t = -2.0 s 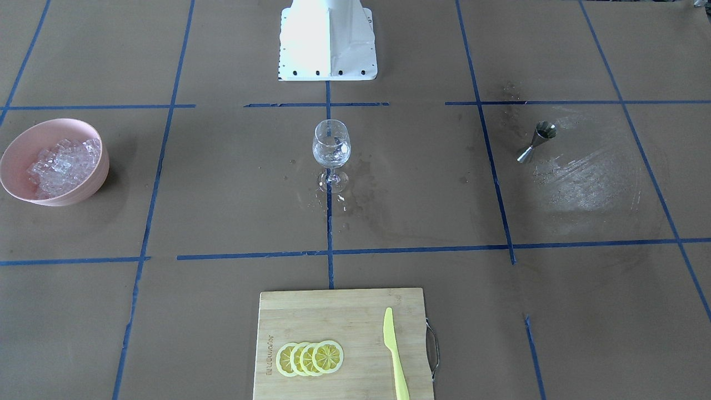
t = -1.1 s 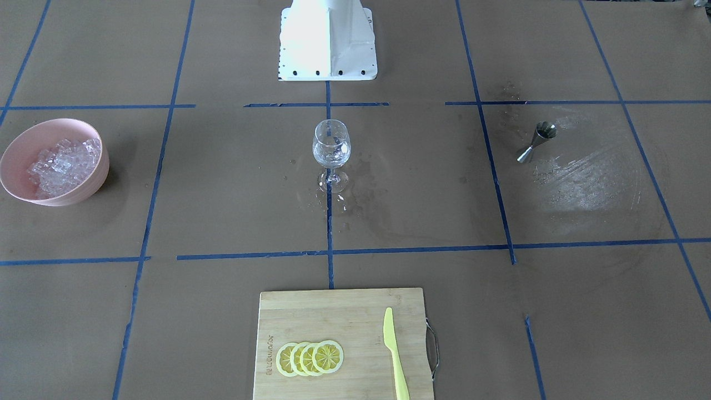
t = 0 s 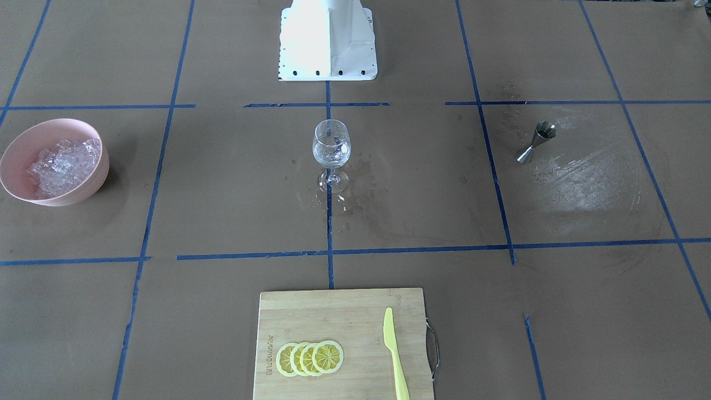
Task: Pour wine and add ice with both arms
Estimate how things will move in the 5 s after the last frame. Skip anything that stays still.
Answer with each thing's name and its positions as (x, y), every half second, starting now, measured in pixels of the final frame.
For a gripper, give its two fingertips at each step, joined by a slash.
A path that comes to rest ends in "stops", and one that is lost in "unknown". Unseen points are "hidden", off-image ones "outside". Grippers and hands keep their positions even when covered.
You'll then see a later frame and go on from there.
robot's left gripper: outside (673, 142)/(630, 131) (609, 117)/(574, 108) (561, 106)/(529, 102) (544, 110)/(513, 110) (549, 120)/(518, 121) (550, 135)/(517, 137) (561, 144)/(527, 147) (550, 151)/(520, 154) (545, 155)/(527, 157) (544, 155)/(527, 156)

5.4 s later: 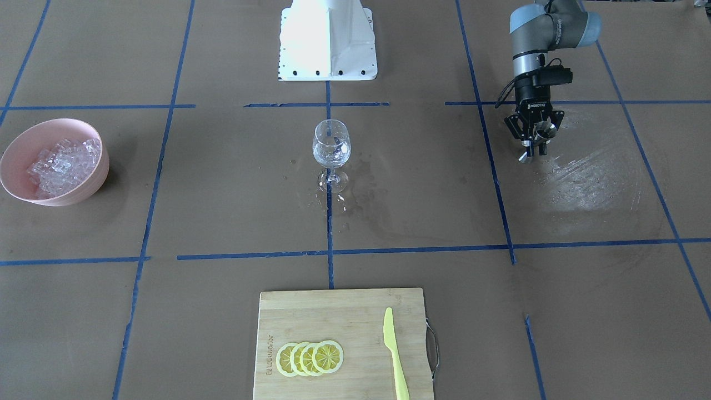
steel jigger: (537, 141) (531, 133) (521, 124) (456, 109) (424, 109) (404, 115) (384, 122) (374, 125) (367, 126) (365, 124) (365, 121)
robot's left gripper: (543, 156)/(530, 157) (541, 154)/(532, 154) (509, 140)/(500, 139) (450, 129)/(440, 127) (415, 121)/(404, 119) (395, 129)/(385, 127) (384, 144)/(376, 141) (379, 145)/(373, 142) (370, 145)/(366, 142) (373, 143)/(371, 140) (373, 141)/(373, 138)

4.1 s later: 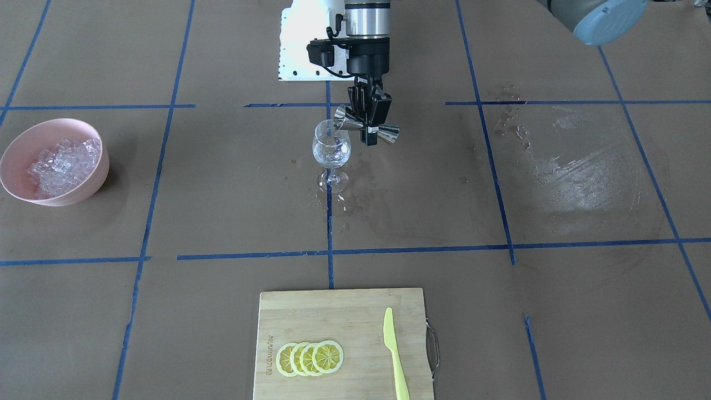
steel jigger: (366, 127) (365, 124) (365, 120) (376, 115) (397, 107) (418, 99) (461, 105) (511, 109) (560, 114) (593, 117) (578, 125)
robot's left gripper: (369, 145)/(365, 142) (374, 143)/(372, 140) (374, 141)/(374, 137) (362, 136)/(363, 132) (378, 126)/(377, 123) (423, 119)/(418, 117) (465, 128)/(457, 127) (505, 133)/(495, 132) (565, 136)/(555, 135) (596, 138)/(585, 137) (574, 146)/(565, 144)

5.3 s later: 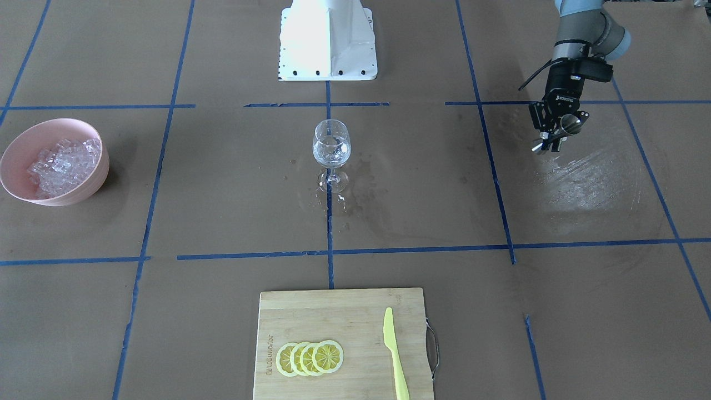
steel jigger: (560, 131) (551, 134) (544, 136) (540, 136) stops
robot's left gripper: (555, 152)/(547, 151) (547, 157)/(539, 155) (540, 155)/(532, 154) (537, 154)/(528, 153) (540, 153)/(522, 150) (544, 152)/(518, 147) (547, 145)/(515, 138) (547, 141)/(513, 133) (561, 131)/(526, 121) (596, 124)/(559, 115) (630, 125)/(591, 118)

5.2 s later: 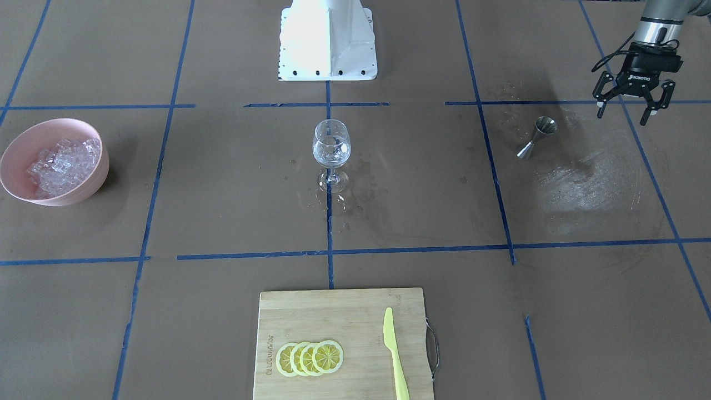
robot's left gripper: (640, 125)/(600, 118) (659, 125)/(619, 114) (668, 122)/(630, 105) (668, 118)/(629, 101) (667, 115)/(627, 97) (669, 114)/(628, 97) (685, 119)/(643, 104) outside/(673, 129) outside outside outside
robot's right gripper: outside outside outside outside outside outside (8, 159)/outside (34, 157)/outside (46, 158)/(1, 166) (71, 162)/(29, 165) (82, 166)/(45, 166)

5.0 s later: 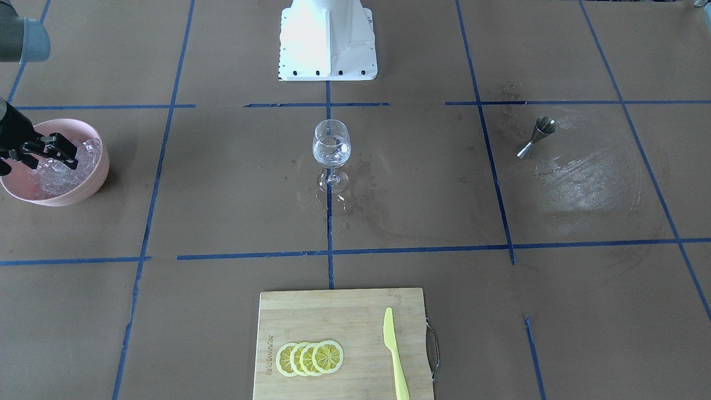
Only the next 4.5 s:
clear ice cube: (63, 167) (63, 167) (68, 163) (81, 152) (163, 148) (241, 135) (318, 122) (337, 126) (334, 136) (331, 146)
robot's right gripper: (82, 167)/(45, 166) (81, 168)/(49, 167) (75, 168)/(65, 167) (91, 157)/(80, 158) (196, 150)/(187, 149) (319, 120)/(309, 119) (348, 120)/(339, 119) (345, 125)/(336, 124) (346, 127)/(317, 124) (249, 152)/(215, 147)

